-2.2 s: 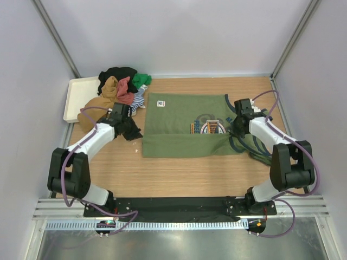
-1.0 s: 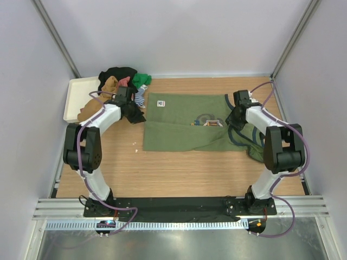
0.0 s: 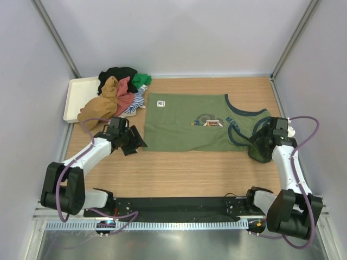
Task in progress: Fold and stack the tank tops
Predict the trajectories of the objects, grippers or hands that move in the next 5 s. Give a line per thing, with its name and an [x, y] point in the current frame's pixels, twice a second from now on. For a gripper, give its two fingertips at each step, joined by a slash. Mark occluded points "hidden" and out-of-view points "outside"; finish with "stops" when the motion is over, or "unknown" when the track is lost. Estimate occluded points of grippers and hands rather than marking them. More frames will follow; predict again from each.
olive green tank top with navy trim: [202, 125] [202, 125] [200, 125] [198, 125] [197, 125] [197, 125] [197, 125] [197, 125] [198, 126] [200, 131] [204, 137]
robot's left gripper: [137, 151]/[146, 145] [144, 151]/[149, 148] [137, 144]/[137, 143] [134, 143]/[134, 143] [134, 143]/[135, 143] [134, 144]/[134, 144] [135, 144]/[135, 144] [134, 144]/[135, 144] [134, 144]/[134, 144] [137, 152]/[137, 152] [132, 164]/[140, 158]
robot's right gripper: [251, 142]/[261, 154] [244, 148]/[252, 158] [244, 149]/[250, 157] [255, 143]/[264, 154] [266, 148]/[266, 148] [275, 149]/[275, 149] [272, 139]/[280, 151] [265, 149]/[265, 150] [277, 151]/[277, 151] [280, 156]/[280, 156] [285, 152]/[291, 164]

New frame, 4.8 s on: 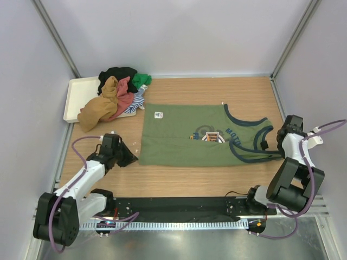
olive green tank top with navy trim: [204, 136] [205, 138] [205, 138] [205, 138] [205, 138] [205, 138] [205, 138] [205, 138] [206, 140] [207, 141] [210, 146]
robot's left gripper: [135, 160]/[137, 158] [129, 151]/[139, 144] [138, 113]/[149, 107] [143, 102]/[153, 97] [144, 108]/[153, 104] [145, 109]/[153, 106] [149, 107]/[151, 106] [149, 107]/[149, 107] [148, 103]/[148, 103] [146, 113]/[146, 113] [144, 132]/[144, 132]
robot's right gripper: [287, 157]/[287, 158] [282, 132]/[290, 145] [236, 103]/[242, 108] [227, 96]/[233, 99] [223, 103]/[228, 105] [225, 103]/[230, 105] [224, 104]/[228, 106] [224, 105]/[224, 105] [228, 103]/[228, 104] [231, 118]/[231, 118] [235, 130]/[235, 130]

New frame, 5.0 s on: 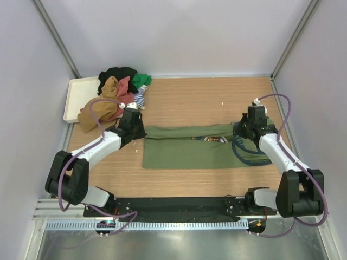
robot's left gripper: [144, 133]/[144, 133] [144, 136]/[144, 136] [137, 154]/[146, 150] [136, 144]/[148, 139] [145, 146]/[146, 145] [145, 148]/[145, 148] [139, 149]/[144, 147] [140, 138]/[151, 133] [147, 132]/[157, 127] [151, 132]/[151, 132] [144, 134]/[144, 134]
robot's right gripper: [235, 131]/[235, 131] [235, 140]/[235, 140] [233, 150]/[240, 156] [236, 141]/[243, 146] [237, 144]/[237, 144] [243, 148]/[243, 148] [245, 143]/[252, 148] [257, 127]/[265, 136] [258, 123]/[266, 133] [263, 123]/[264, 124] [269, 128]/[269, 128]

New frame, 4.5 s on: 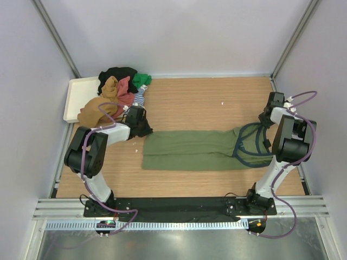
olive green tank top with navy trim: [210, 148] [208, 149] [206, 149] [202, 150] [194, 151] [185, 152] [183, 151] [183, 147] [191, 140] [201, 140] [202, 145]
robot's left gripper: [151, 132]/[151, 131] [144, 134]/[145, 133] [142, 135]/[142, 135] [138, 137]/[138, 137] [129, 141]/[129, 141] [119, 144]/[119, 144] [118, 144]/[118, 144] [119, 145]/[119, 145] [133, 149]/[133, 149] [160, 169]/[161, 169] [181, 191]/[182, 191]
robot's right gripper: [262, 122]/[264, 125] [268, 128]/[269, 128] [270, 131]/[270, 131] [272, 127]/[274, 134] [269, 131]/[273, 141] [253, 140]/[261, 152] [250, 149]/[250, 149] [254, 135]/[254, 135] [252, 118]/[252, 118] [245, 99]/[245, 99] [214, 88]/[214, 88]

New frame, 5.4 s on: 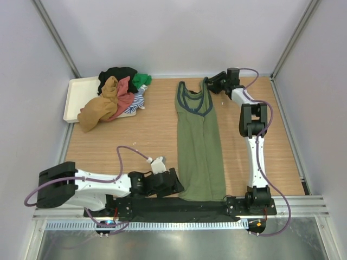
olive green tank top with navy trim: [200, 144] [200, 144] [200, 144] [200, 144] [200, 144] [198, 136] [197, 134] stops
robot's left gripper: [171, 191]/[183, 188] [153, 167]/[165, 161] [165, 142]/[176, 136] [175, 129]/[183, 126] [178, 126]/[180, 126] [175, 120]/[175, 120] [163, 122]/[174, 118] [152, 145]/[170, 142] [142, 158]/[159, 154] [160, 181]/[175, 180] [168, 181]/[180, 180]
robot's right gripper: [205, 82]/[207, 87] [213, 85]/[219, 93] [216, 121]/[223, 126] [213, 127]/[221, 130] [213, 127]/[217, 128] [212, 122]/[212, 122] [209, 123]/[218, 126] [209, 139]/[225, 142] [216, 148]/[229, 153] [217, 172]/[226, 177] [218, 178]/[225, 182]

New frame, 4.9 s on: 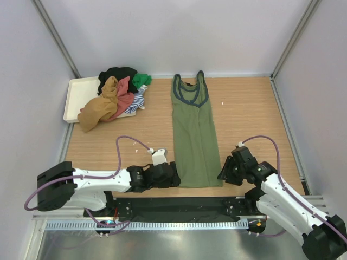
olive green tank top with navy trim: [196, 133] [196, 133] [195, 133] [193, 124] [193, 117] [194, 113] [194, 111] stops
robot's left gripper: [168, 181]/[180, 180] [173, 182]/[181, 181] [179, 184]/[179, 184] [174, 170]/[174, 170] [181, 133]/[181, 133] [178, 123]/[178, 123] [177, 117]/[177, 117] [177, 110]/[177, 110] [168, 108]/[180, 105] [176, 130]/[188, 128] [179, 139]/[185, 138]
robot's right gripper: [218, 178]/[225, 181] [215, 183]/[221, 185] [216, 184]/[216, 184] [214, 164]/[214, 164] [214, 131]/[214, 131] [211, 119]/[211, 119] [211, 109]/[211, 109] [209, 103]/[209, 103] [207, 102]/[220, 107] [212, 123]/[223, 127] [217, 135]/[219, 136]

